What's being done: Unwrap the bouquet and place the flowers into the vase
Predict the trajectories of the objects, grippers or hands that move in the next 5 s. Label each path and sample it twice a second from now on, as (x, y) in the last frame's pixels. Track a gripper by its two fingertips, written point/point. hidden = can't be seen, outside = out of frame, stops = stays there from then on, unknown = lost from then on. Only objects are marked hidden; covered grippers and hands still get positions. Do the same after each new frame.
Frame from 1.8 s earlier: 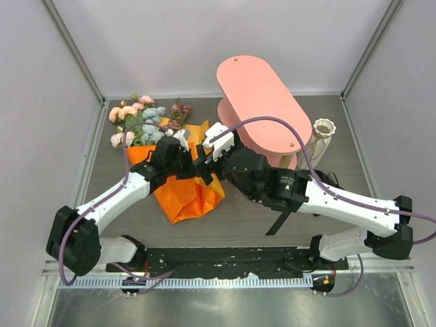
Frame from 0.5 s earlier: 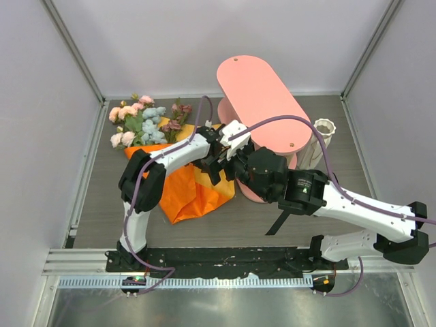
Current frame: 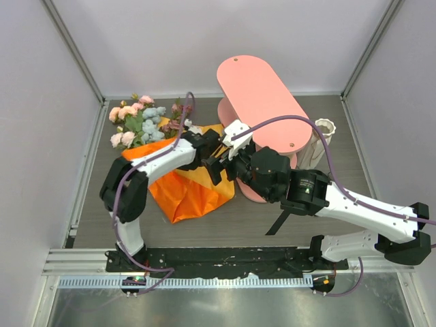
orange wrapping paper: (181, 172) (168, 171) (166, 174) (166, 176) (166, 178) (166, 179) (165, 179) (168, 189) (170, 192) stops
robot's left gripper: (171, 165)/(172, 165) (112, 186)/(113, 185) (103, 198)/(115, 181) (132, 159)/(151, 147) (136, 174)/(140, 167) (144, 187)/(147, 181) (146, 190)/(148, 184) (146, 189)/(148, 182) (144, 185)/(149, 173) (140, 156)/(143, 151) (144, 147)/(148, 144)
robot's right gripper: (203, 160)/(226, 141) (174, 169)/(194, 152) (160, 162)/(179, 153) (167, 194)/(179, 178) (176, 194)/(183, 177) (166, 191)/(171, 176) (172, 202)/(172, 201) (204, 259)/(206, 244) (182, 231)/(189, 212) (193, 233)/(195, 230) (192, 230)/(194, 227)

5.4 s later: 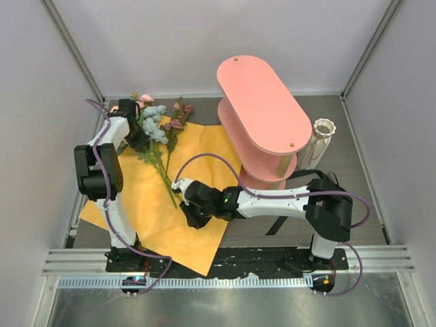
peach rose stem: (140, 139) (140, 139) (140, 139) (138, 133) (126, 95) (154, 87) (182, 88) (183, 88) (255, 57) (383, 42) (358, 23)
robot's left gripper: (144, 151)/(148, 148) (148, 151)/(149, 150) (147, 152)/(150, 150) (148, 154)/(149, 153) (138, 118)/(138, 118) (178, 132)/(178, 132) (191, 139)/(191, 139) (193, 140)/(195, 141) (155, 132)/(173, 148) (155, 135)/(174, 146) (163, 136)/(181, 147)
robot's right gripper: (190, 224)/(192, 222) (191, 224)/(193, 222) (190, 221)/(192, 219) (192, 220)/(194, 218) (188, 202)/(190, 200) (185, 125)/(197, 117) (175, 130)/(185, 124) (183, 124)/(183, 124) (240, 67)/(241, 67) (356, 29)/(357, 28) (350, 34)/(351, 34)

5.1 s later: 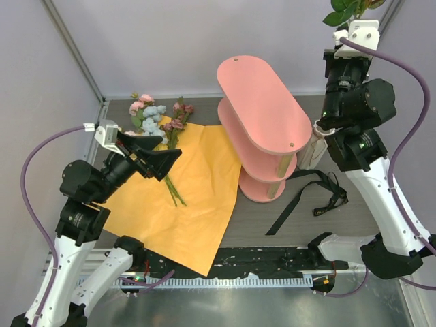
peach rose stem: (354, 20) (364, 34) (365, 50) (357, 76) (356, 87) (357, 91) (355, 94) (352, 97) (331, 96) (318, 89) (314, 92)
robot's left gripper: (163, 136)/(181, 148) (168, 138)/(185, 149) (170, 139)/(186, 151) (171, 141)/(187, 152) (172, 142)/(188, 153) (162, 142)/(181, 149) (161, 147)/(182, 147) (148, 156)/(162, 149) (148, 171)/(155, 162) (153, 168)/(156, 161) (151, 171)/(154, 165)
robot's right gripper: (351, 35)/(352, 35) (360, 47)/(361, 47) (348, 78)/(349, 79) (341, 107)/(341, 107) (336, 110)/(340, 111) (329, 107)/(348, 112) (327, 109)/(356, 118) (329, 135)/(359, 142) (292, 165)/(309, 147) (226, 158)/(227, 140) (166, 133)/(186, 121)

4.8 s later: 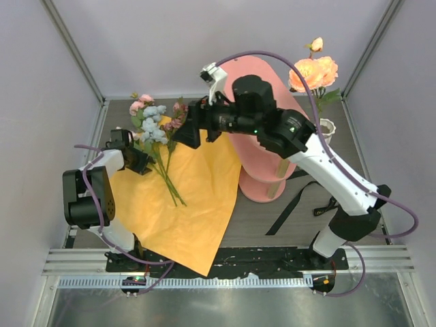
pale pink rose stem: (140, 155) (138, 159) (130, 138) (158, 110) (182, 107) (181, 106) (189, 91) (321, 52) (384, 32) (395, 40) (401, 50)
robot's left gripper: (151, 169)/(154, 163) (152, 168)/(153, 168) (135, 148)/(135, 148) (163, 132)/(163, 132) (187, 142)/(187, 142) (187, 141)/(187, 141) (179, 135)/(189, 144) (176, 139)/(187, 149) (178, 141)/(189, 150) (180, 143)/(190, 151) (181, 145)/(192, 153)
robot's right gripper: (173, 137)/(189, 125) (169, 135)/(191, 122) (179, 145)/(198, 128) (186, 143)/(201, 130) (183, 131)/(194, 124) (179, 134)/(186, 131) (188, 123)/(188, 123) (320, 55)/(321, 54) (369, 30)/(369, 30) (389, 61)/(389, 61) (381, 73)/(382, 73)

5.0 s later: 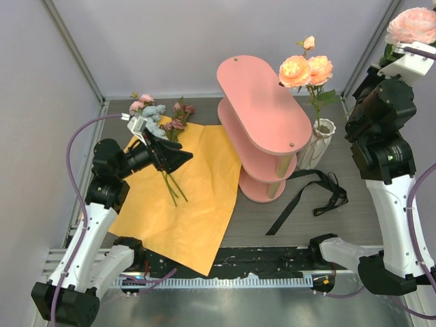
peach rose stem: (311, 91) (310, 91) (310, 91) (310, 91) (306, 85) stops
pale pink rose stem: (402, 49) (375, 76) (358, 97) (346, 98) (349, 100) stops
bright pink rose stem: (149, 136) (149, 136) (149, 136) (149, 136) (149, 136) (149, 136) (149, 136) (149, 136) (144, 137) (132, 132) (140, 143)
blue flower stem: (160, 142) (160, 142) (160, 142) (160, 142) (160, 142) (160, 142) (160, 142) (160, 142) (156, 143) (145, 141) (154, 148)
robot's left gripper: (181, 145)/(191, 153) (181, 147)/(191, 154) (177, 150)/(188, 145) (175, 155)/(187, 148) (158, 159)/(174, 148) (151, 166)/(156, 162) (153, 163)/(157, 160) (156, 166)/(159, 164) (156, 166)/(157, 166) (139, 148)/(139, 147) (153, 167)/(155, 167)
robot's right gripper: (382, 73)/(383, 73) (349, 102)/(350, 102) (342, 113)/(343, 114) (327, 110)/(340, 115) (336, 99)/(358, 108) (351, 89)/(375, 100) (348, 88)/(371, 98) (346, 89)/(370, 98) (346, 89)/(370, 98) (344, 89)/(368, 97) (343, 86)/(367, 95)

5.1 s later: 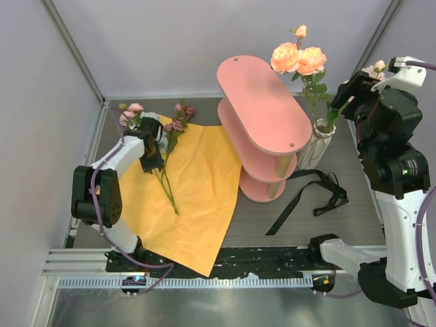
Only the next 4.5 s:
bright pink rose stem: (144, 146) (143, 146) (143, 146) (142, 146) (124, 104) (129, 74) (161, 78) (184, 80) (190, 79) (191, 76)
robot's left gripper: (152, 172)/(158, 169) (146, 160)/(153, 156) (146, 164)/(151, 160) (149, 165)/(150, 164) (133, 136)/(133, 136) (161, 113)/(161, 113) (191, 134)/(192, 134) stops
robot's right gripper: (342, 87)/(366, 95) (341, 87)/(365, 95) (339, 89)/(364, 96) (337, 89)/(361, 96) (322, 81)/(345, 86) (247, 78)/(259, 70) (197, 114)/(204, 111) (188, 124)/(193, 118) (185, 123)/(188, 119) (182, 115)/(182, 114)

